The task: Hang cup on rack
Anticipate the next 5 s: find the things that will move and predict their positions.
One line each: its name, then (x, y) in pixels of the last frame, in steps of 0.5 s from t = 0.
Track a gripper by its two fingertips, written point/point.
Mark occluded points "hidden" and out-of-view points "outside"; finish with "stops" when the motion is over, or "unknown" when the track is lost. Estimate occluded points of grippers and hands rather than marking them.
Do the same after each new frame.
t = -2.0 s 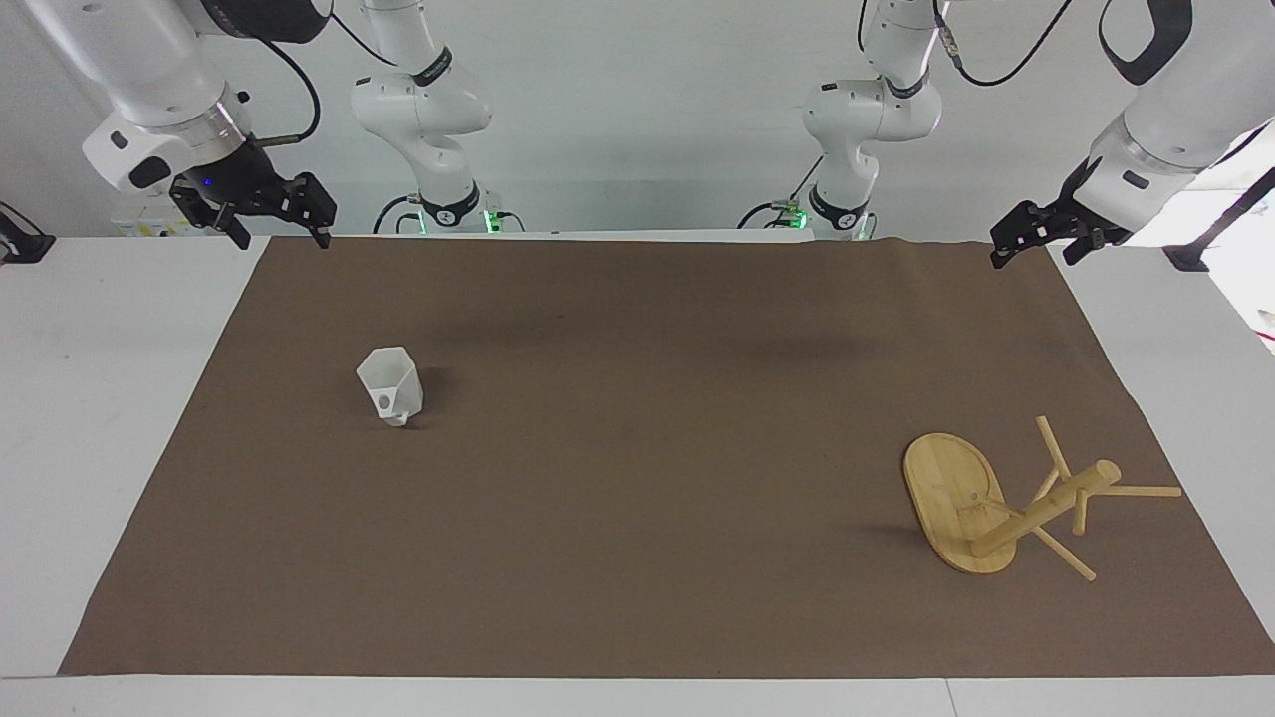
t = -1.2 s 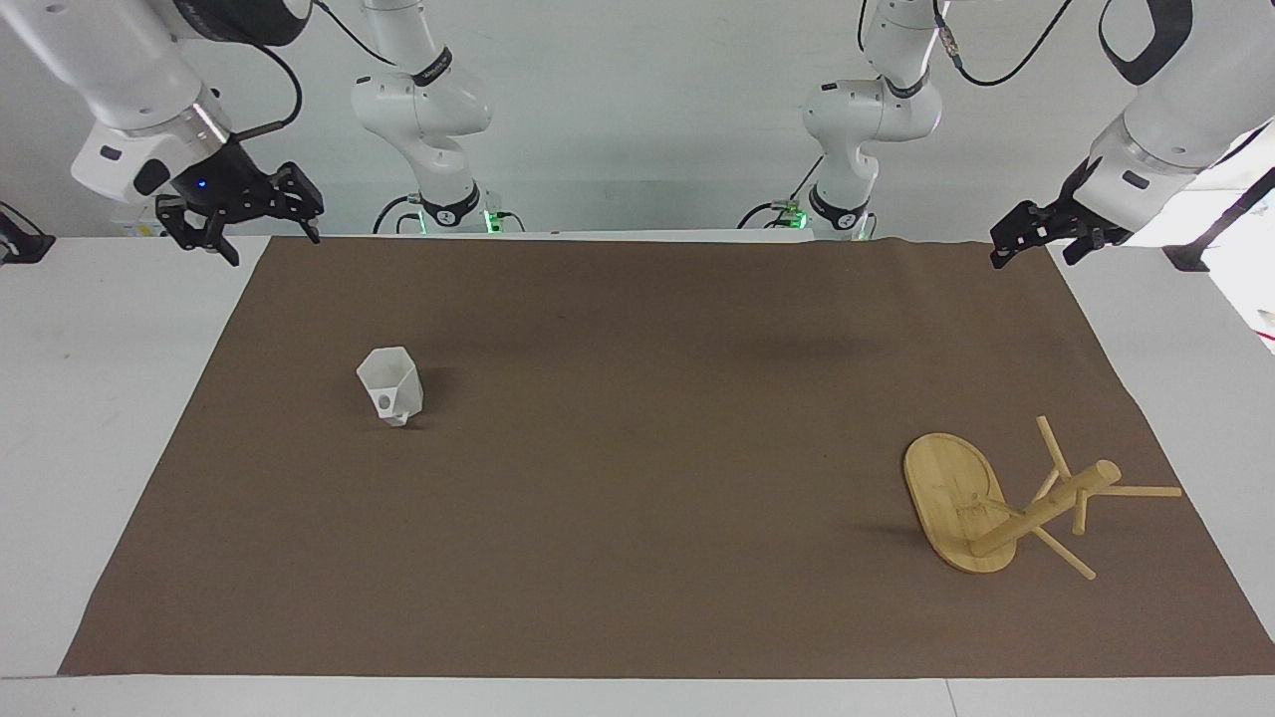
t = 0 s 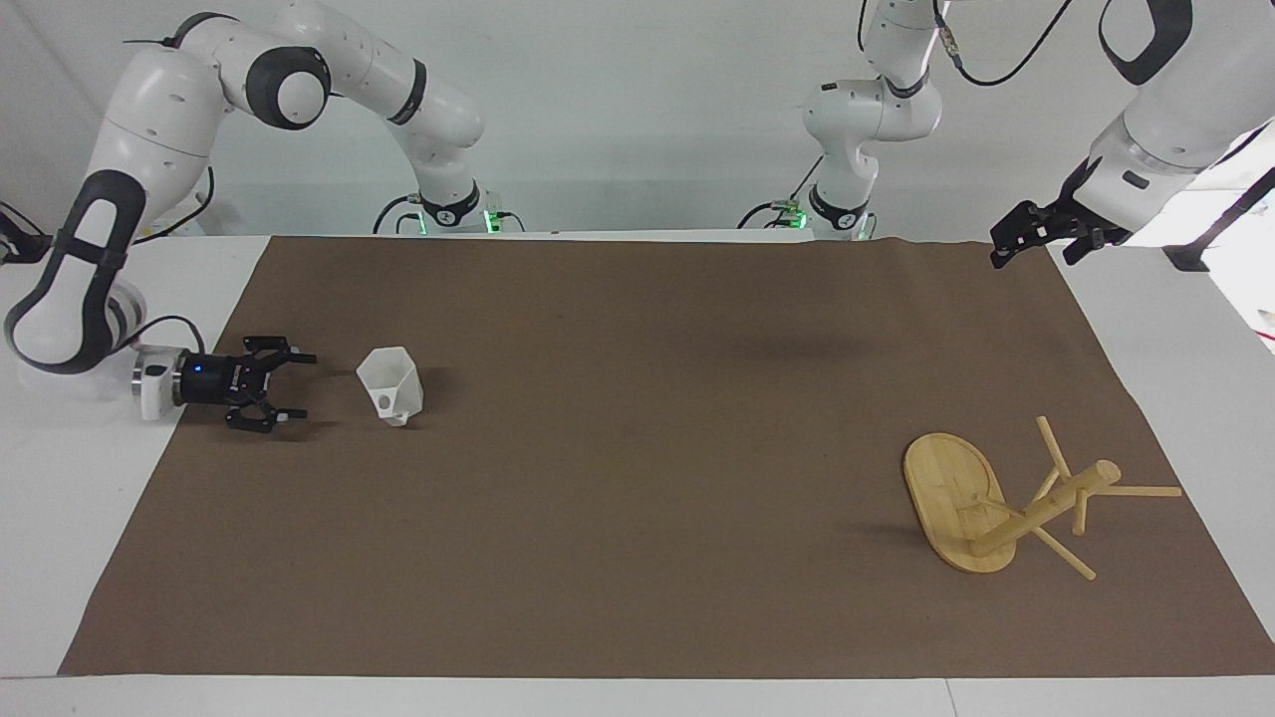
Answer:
white faceted cup: (391, 384) (391, 384) (391, 384) (392, 383) (456, 384) (576, 388) (674, 377) (723, 360) (725, 357) (722, 356) (728, 367)
robot's left gripper: (1001, 261)/(1067, 257) (1001, 261)/(1067, 257) (1001, 261)/(1067, 257) (1001, 261)/(1067, 257) (996, 265)/(1064, 261) (915, 279)/(975, 261) (781, 301)/(827, 274) (722, 348)/(766, 319) (731, 350)/(762, 330) (749, 344)/(752, 342) (752, 347)/(755, 346)
robot's right gripper: (309, 414)/(317, 363) (376, 416)/(380, 372) (395, 416)/(399, 373) (415, 410)/(416, 372) (449, 405)/(448, 368) (600, 421)/(599, 379) (694, 409)/(695, 367) (735, 389)/(737, 348) (736, 385)/(739, 344) (733, 387)/(737, 346) (712, 399)/(720, 346)

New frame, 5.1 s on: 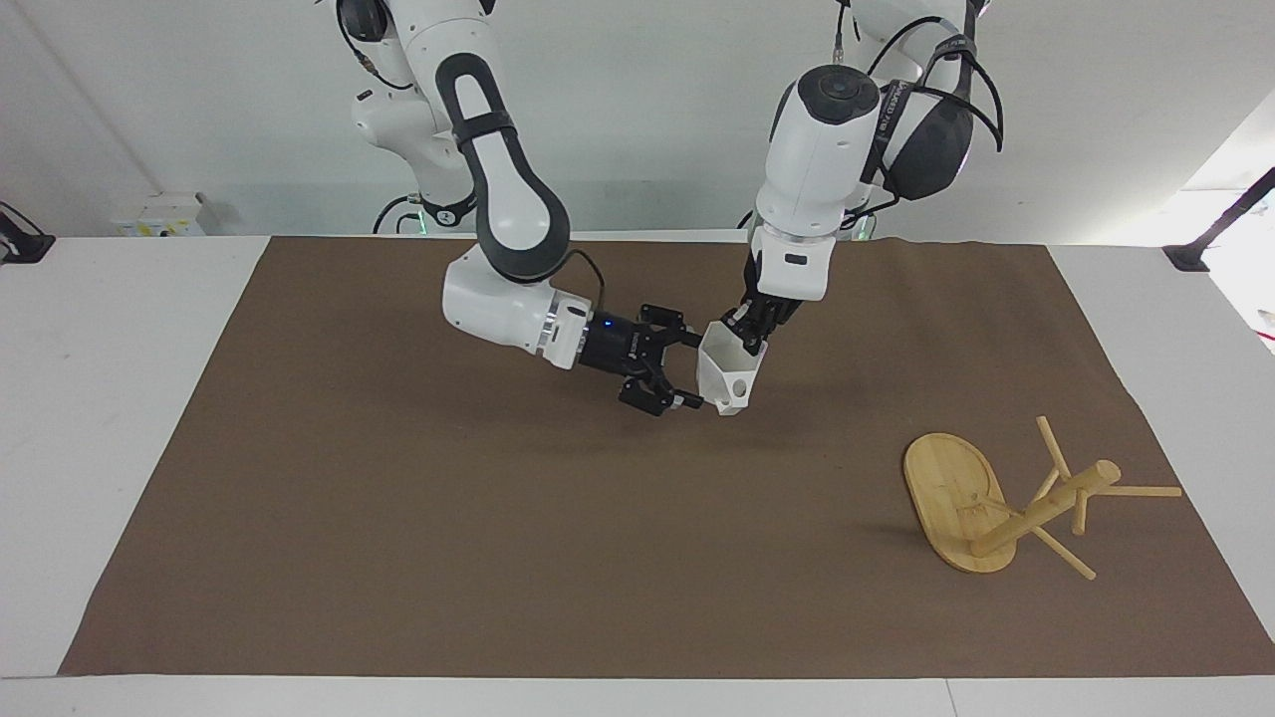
white faceted cup: (729, 368) (763, 423) (799, 434) (832, 430) (891, 485) (911, 501) (925, 500) (948, 497) (970, 515) (980, 524) (980, 522)
robot's left gripper: (753, 351)/(755, 349) (793, 422)/(795, 421) (814, 419)/(815, 419) (865, 409)/(866, 409) (909, 469)/(909, 469) (917, 480)/(918, 479) (926, 476)/(926, 476) (954, 473)/(954, 472) (961, 473)/(961, 471) (974, 478)/(972, 453) (1003, 428)/(1011, 390)
robot's right gripper: (702, 401)/(710, 348) (514, 439)/(529, 385) (398, 428)/(428, 371) (292, 360)/(349, 313) (242, 265)/(314, 250) (231, 245)/(299, 244) (230, 253)/(299, 259) stops

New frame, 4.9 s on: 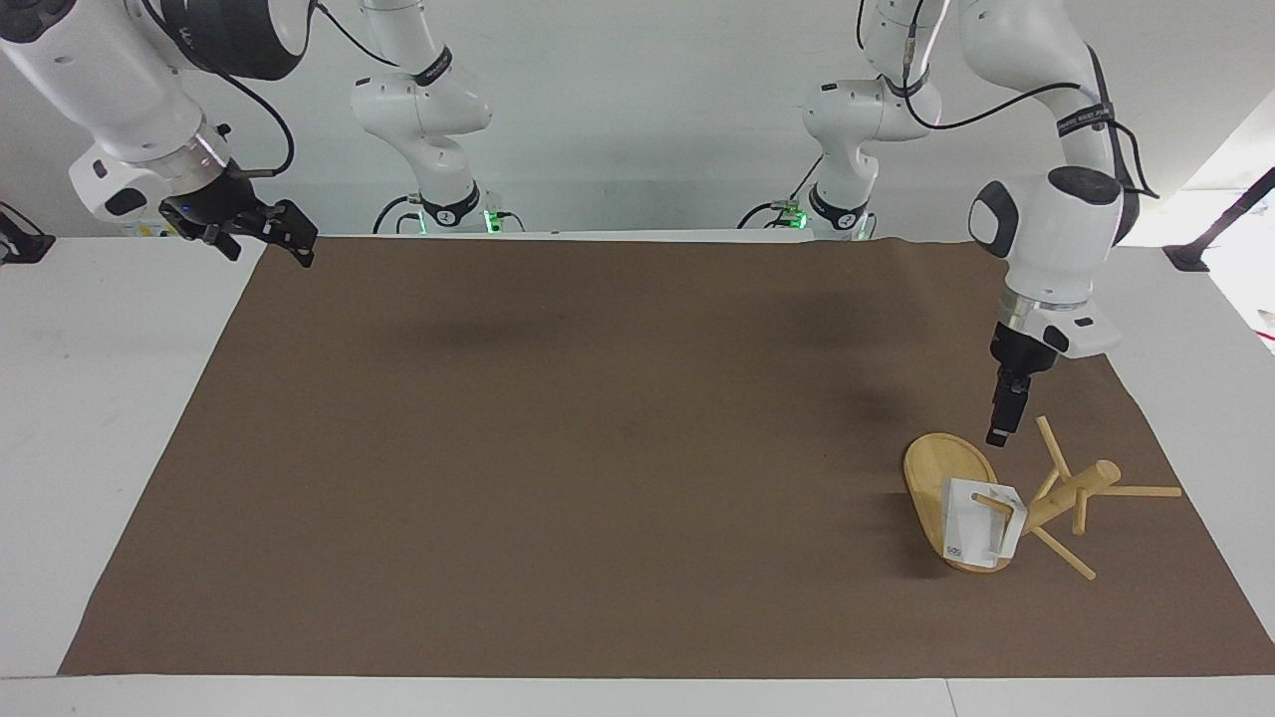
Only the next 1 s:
robot's left gripper: (998, 442)/(1002, 405) (1005, 339)/(1044, 307) (993, 276)/(1054, 271)

